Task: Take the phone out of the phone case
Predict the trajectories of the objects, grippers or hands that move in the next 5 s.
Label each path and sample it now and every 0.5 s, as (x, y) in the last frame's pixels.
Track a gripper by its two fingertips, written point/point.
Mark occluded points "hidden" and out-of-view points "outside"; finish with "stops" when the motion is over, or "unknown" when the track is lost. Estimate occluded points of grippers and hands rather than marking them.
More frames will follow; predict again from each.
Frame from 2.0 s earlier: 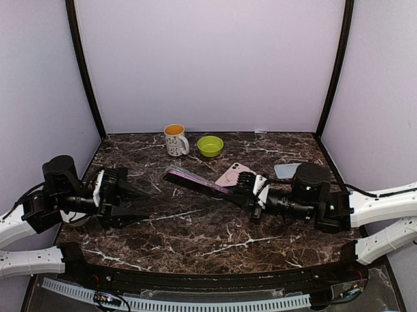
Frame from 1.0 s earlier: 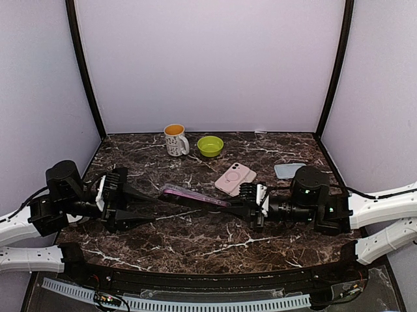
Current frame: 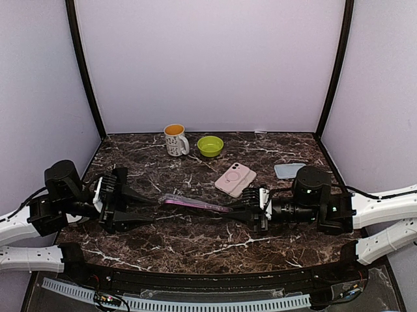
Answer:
purple phone with black screen: (197, 205) (195, 208) (192, 210) (189, 210) (187, 209) (183, 211) (179, 216) (181, 218) (184, 222) stops
clear phone case: (197, 204) (195, 206) (192, 208) (189, 208) (187, 208) (183, 210) (179, 215) (181, 218) (184, 222) stops
robot's left gripper: (156, 203)/(153, 220) (159, 205)/(156, 221) (161, 207)/(158, 224) (164, 209)/(163, 218) (164, 207)/(164, 210) (162, 211)/(162, 214) (162, 214)/(162, 217) (166, 218)/(165, 221) (170, 221)/(169, 224) stops
robot's right gripper: (220, 215)/(220, 210) (220, 217)/(220, 213) (218, 220)/(217, 216) (212, 222)/(212, 217) (210, 221)/(210, 217) (217, 223)/(220, 187) (220, 223)/(227, 186) (215, 210)/(220, 173) (181, 227)/(185, 197) (175, 219)/(180, 199) (174, 211)/(179, 196)

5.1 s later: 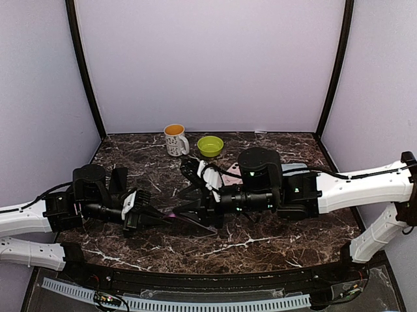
purple phone with black screen: (185, 222) (185, 222) (185, 223) (184, 223) (184, 223) (183, 221) (179, 212) (165, 171) (174, 177) (182, 181) (184, 183)
clear phone case: (186, 221) (186, 221) (186, 220) (186, 220) (187, 220) (190, 220) (200, 219) (235, 210) (271, 199) (278, 205) (276, 211)
robot's left gripper: (171, 220)/(170, 223) (171, 219)/(170, 223) (171, 220)/(171, 223) (171, 218)/(171, 222) (172, 217)/(171, 220) (172, 215)/(171, 219) (167, 209)/(167, 213) (146, 168)/(147, 172) (158, 172)/(159, 175) (167, 177)/(168, 179) (168, 178)/(169, 180)
robot's right gripper: (174, 211)/(178, 196) (174, 211)/(177, 199) (177, 217)/(179, 208) (178, 216)/(179, 212) (180, 216)/(181, 212) (183, 216)/(184, 213) (190, 217)/(191, 213) (233, 191)/(235, 189) (280, 184)/(282, 185) (284, 191)/(285, 192) (284, 187)/(296, 191)

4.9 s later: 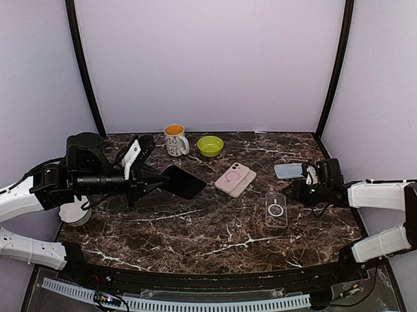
purple phone with black screen: (183, 182) (189, 186) (197, 186) (204, 184) (205, 184) (205, 185) (219, 203) (239, 225) (246, 231) (248, 233) (248, 234)
robot's left gripper: (167, 177)/(168, 179) (178, 182)/(179, 183) (187, 180)/(189, 180) (192, 181)/(194, 180) (192, 181)/(194, 181) (192, 182)/(194, 182) (178, 183)/(191, 180) (168, 192)/(183, 190) (167, 194)/(181, 192) (168, 195)/(183, 197) (187, 179)/(210, 191)
robot's right gripper: (283, 191)/(292, 195) (274, 178)/(291, 181) (234, 205)/(248, 181) (201, 196)/(217, 168) (191, 197)/(205, 170) (191, 199)/(201, 176) (209, 219)/(221, 201) (226, 229)/(241, 216) (234, 234)/(249, 222) (233, 231)/(253, 219) (242, 207)/(267, 197)

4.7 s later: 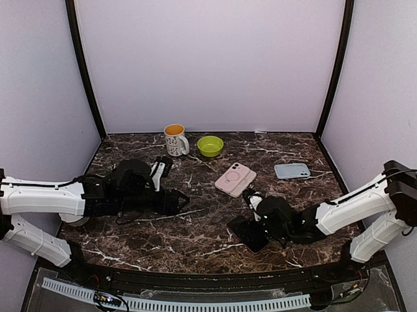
phone in pink case: (233, 177) (233, 177) (233, 177) (233, 177) (233, 177) (230, 175) (222, 176) (208, 187) (201, 198) (197, 205) (196, 208)
robot's left gripper: (170, 194)/(188, 199) (204, 174)/(225, 186) (212, 179)/(230, 189) (216, 182)/(234, 191) (218, 181)/(233, 190) (214, 180)/(229, 189) (206, 174)/(222, 183) (187, 194)/(200, 200) (178, 207)/(189, 211) (178, 211)/(187, 215) (178, 213)/(187, 214)
robot's right gripper: (233, 225)/(255, 213) (256, 193)/(283, 188) (269, 194)/(294, 192) (266, 200)/(291, 198) (265, 203)/(291, 200) (267, 197)/(292, 193) (255, 198)/(275, 178) (243, 221)/(248, 188) (224, 210)/(227, 176) (215, 206)/(214, 190) (212, 207)/(212, 203)

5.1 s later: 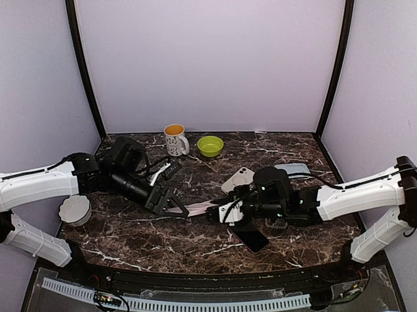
phone in pink case: (196, 209) (202, 203) (206, 176) (212, 171) (217, 175) (207, 202) (199, 202) (194, 209) (191, 212) stops
robot's left gripper: (178, 213)/(187, 214) (153, 180)/(165, 194) (131, 164)/(145, 188) (131, 167)/(142, 193) (147, 174)/(153, 201) (152, 185)/(153, 213) (155, 193)/(153, 221) (166, 198)/(164, 221) (171, 203)/(169, 219) (172, 210)/(171, 223) (173, 213)/(171, 222)
robot's right gripper: (212, 208)/(212, 203) (217, 207)/(217, 202) (217, 184)/(219, 180) (223, 181)/(225, 178) (228, 185)/(229, 181) (220, 212)/(220, 208) (214, 208)/(214, 204) (209, 215)/(209, 211) stops

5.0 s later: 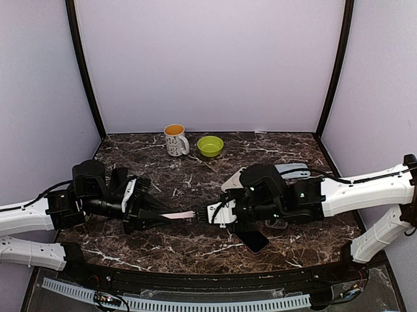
phone in pink case: (188, 214) (189, 214) (190, 214) (196, 218) (197, 219) (199, 229) (192, 231) (192, 231) (180, 233) (174, 230) (172, 231)
robot's left gripper: (173, 213)/(171, 222) (173, 215)/(172, 224) (175, 219)/(173, 227) (180, 223)/(178, 231) (182, 226)/(180, 233) (182, 233)/(178, 240) (172, 216)/(165, 234) (149, 211)/(142, 235) (147, 217)/(139, 241) (143, 220)/(134, 241) (143, 225)/(138, 237)
robot's right gripper: (206, 215)/(206, 211) (207, 213)/(207, 209) (208, 213)/(208, 209) (213, 216)/(212, 213) (214, 215)/(213, 212) (213, 221)/(212, 218) (210, 226)/(210, 222) (209, 232)/(209, 228) (195, 239)/(194, 234) (190, 238)/(190, 233) (189, 239)/(188, 234)

